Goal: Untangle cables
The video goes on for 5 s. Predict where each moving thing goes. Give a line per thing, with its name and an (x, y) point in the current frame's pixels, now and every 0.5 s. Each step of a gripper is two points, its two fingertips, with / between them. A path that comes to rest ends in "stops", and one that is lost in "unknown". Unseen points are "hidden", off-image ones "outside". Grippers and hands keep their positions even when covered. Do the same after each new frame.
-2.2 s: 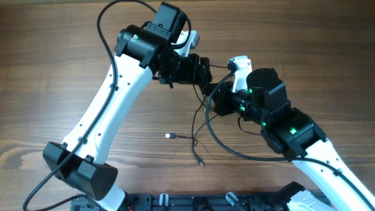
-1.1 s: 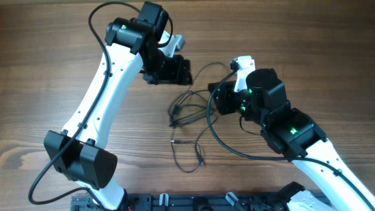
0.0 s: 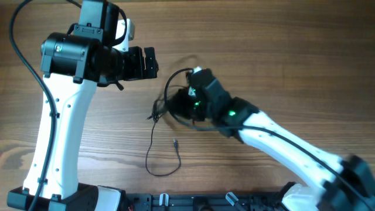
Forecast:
thin black cable: (175, 120) (226, 82) (240, 75) (241, 76) (241, 76) (241, 76) (246, 73) (241, 90) (235, 107) (233, 114) (233, 114)
thick black USB cable: (176, 105) (214, 79) (229, 71) (230, 72) (230, 72) (231, 72) (234, 70) (227, 78) (220, 86) (217, 89) (217, 89)
short black cable: (183, 97) (226, 70) (238, 62) (239, 62) (239, 62) (240, 62) (243, 62) (239, 71) (235, 80) (233, 83) (233, 83)
robot's left gripper: (124, 72)/(157, 67) (165, 73)/(189, 78) (211, 60)/(230, 82) (215, 46)/(238, 57) (211, 67)/(231, 46) (226, 75)/(230, 48) (218, 76)/(218, 75) (99, 67)/(99, 67) (100, 82)/(117, 51) (100, 84)/(120, 55) (98, 89)/(121, 62)
robot's right gripper: (166, 102)/(166, 102) (225, 62)/(225, 61) (245, 50)/(245, 50) (245, 51)/(245, 51) (245, 51)/(245, 51) (247, 52)/(247, 52) (247, 59)/(248, 59) (271, 62)/(271, 62) (243, 65)/(274, 72) (237, 118)/(247, 145) (257, 100)/(256, 127)

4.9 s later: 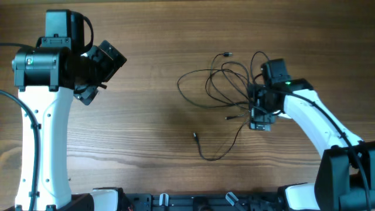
thin black cable: (233, 114) (233, 114) (233, 114) (233, 114) (233, 114) (233, 114) (230, 110) (225, 104) (221, 98) (224, 98) (229, 98)
thick black USB cable: (217, 89) (217, 89) (217, 89) (217, 89) (217, 89) (217, 89) (213, 88) (208, 88) (203, 87) (208, 95) (215, 103)
short black cable: (233, 83) (233, 83) (233, 83) (233, 83) (233, 83) (233, 83) (230, 82) (226, 80) (222, 78) (224, 86) (228, 95)
robot's left gripper: (98, 88)/(121, 61) (98, 90)/(121, 63) (98, 90)/(121, 64) (98, 91)/(123, 67) (100, 93)/(124, 68) (100, 93)/(124, 68) (100, 93)/(124, 68) (100, 93)/(124, 69) (103, 77)/(127, 56) (181, 65)/(197, 61) (212, 85)/(220, 88)
robot's right gripper: (250, 98)/(249, 125) (260, 105)/(261, 125) (252, 120)/(257, 145) (252, 111)/(256, 137) (257, 110)/(262, 136) (256, 107)/(261, 133) (251, 111)/(257, 137) (244, 115)/(246, 122) (232, 94)/(232, 94) (244, 92)/(244, 92) (244, 92)/(245, 92)

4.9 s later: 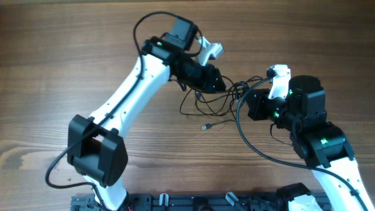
thin black cable: (229, 98) (231, 97) (231, 98) (230, 100) (230, 101) (229, 101) (217, 88) (222, 89) (232, 95) (240, 100) (236, 102)
thick black USB cable: (214, 103) (218, 103) (216, 104) (215, 106) (214, 107) (212, 107) (214, 95) (216, 96) (218, 100) (220, 103) (209, 108)
short black cable: (227, 95) (229, 94) (229, 96) (229, 97) (229, 98) (229, 98) (233, 95) (235, 95) (235, 97) (236, 98) (234, 100)
robot's left gripper: (215, 86)/(224, 88) (221, 72)/(237, 89) (220, 75)/(229, 53) (235, 84)/(239, 59) (236, 93)/(240, 67) (238, 83)/(238, 83) (121, 66)/(121, 66) (170, 88)/(187, 59) (205, 99)/(225, 75) (231, 94)/(232, 91) (163, 85)/(167, 77)
robot's right gripper: (244, 92)/(245, 92) (247, 91)/(247, 90) (245, 92)/(246, 92) (246, 93)/(246, 93) (246, 93)/(246, 93) (246, 93)/(247, 93) (256, 89)/(256, 89) (256, 91)/(256, 91) stops

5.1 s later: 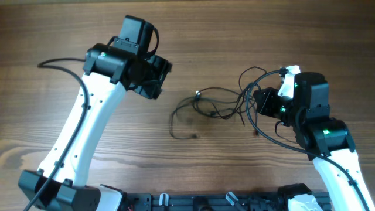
thin black cable: (234, 103) (237, 108) (237, 107) (237, 107) (231, 88) (233, 94) (234, 94) (220, 96) (211, 102) (227, 94) (273, 67)
thick black USB cable: (206, 110) (208, 113) (208, 113) (208, 113) (205, 101) (208, 107) (208, 107) (184, 97) (166, 87) (170, 91) (188, 100)
short black cable: (233, 101) (231, 105) (230, 105) (230, 105) (223, 85) (226, 94) (226, 96) (197, 95) (183, 101) (197, 104) (217, 101)
robot's left gripper: (161, 90)/(170, 70) (161, 84)/(182, 61) (155, 88)/(179, 66) (153, 89)/(178, 69) (179, 66)/(205, 60) (236, 70)/(252, 80) (250, 77)/(256, 82) (172, 12)/(172, 12) (122, 1)/(122, 1) (121, 4)/(121, 4) (113, 34)/(142, 14)
robot's right gripper: (254, 93)/(257, 94) (248, 106)/(270, 121) (254, 131)/(254, 131) (253, 121)/(253, 121) (257, 58)/(257, 58) (253, 62)/(253, 62) (252, 64)/(252, 64) (244, 74)/(269, 67) (191, 95)/(207, 78) (167, 103)/(167, 103) outside

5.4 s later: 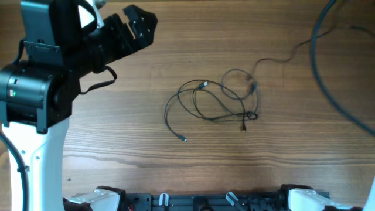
thin black cable: (311, 46) (317, 65) (317, 73) (314, 72) (311, 72) (310, 70) (308, 64) (315, 52) (340, 52) (358, 55) (364, 59)
robot's left gripper: (124, 34)/(155, 19) (127, 40)/(160, 29) (127, 45)/(160, 34) (127, 47)/(160, 36) (127, 51)/(160, 40) (126, 55)/(159, 44) (126, 57)/(159, 47) (123, 66)/(157, 56) (123, 67)/(157, 57) (121, 66)/(156, 56) (120, 65)/(154, 54)
robot's right gripper: outside outside (322, 27)/(337, 48) (290, 60)/(302, 85) (276, 93)/(276, 93) (276, 80)/(276, 80) (272, 82)/(272, 82) (311, 54)/(311, 55) (340, 63)/(340, 63) (370, 79)/(370, 79) (353, 68)/(354, 71)

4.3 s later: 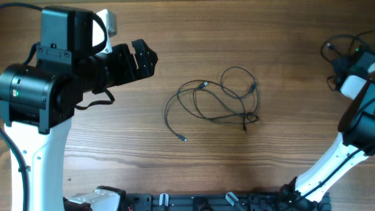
thin black cable: (354, 53) (364, 59) stops
thick black USB cable: (202, 107) (202, 107) (202, 107) (202, 107) (196, 103) (186, 98) (200, 104) stops
short black cable: (233, 98) (233, 98) (233, 98) (233, 98) (224, 91) (210, 79) (233, 83) (231, 83) stops
robot's left gripper: (121, 67)/(156, 56) (120, 65)/(155, 55) (124, 63)/(158, 52) (129, 63)/(162, 52) (129, 63)/(162, 52) (129, 63)/(161, 52) (143, 61)/(174, 54) (148, 61)/(178, 56) stops
robot's right gripper: (347, 66)/(347, 67) outside (296, 38)/(299, 42) (250, 90)/(270, 111) (237, 121)/(245, 131) (216, 80)/(216, 80) (241, 21)/(241, 21) (240, 73)/(260, 84) (232, 89)/(245, 105) (238, 89)/(244, 105) (245, 93)/(249, 107)

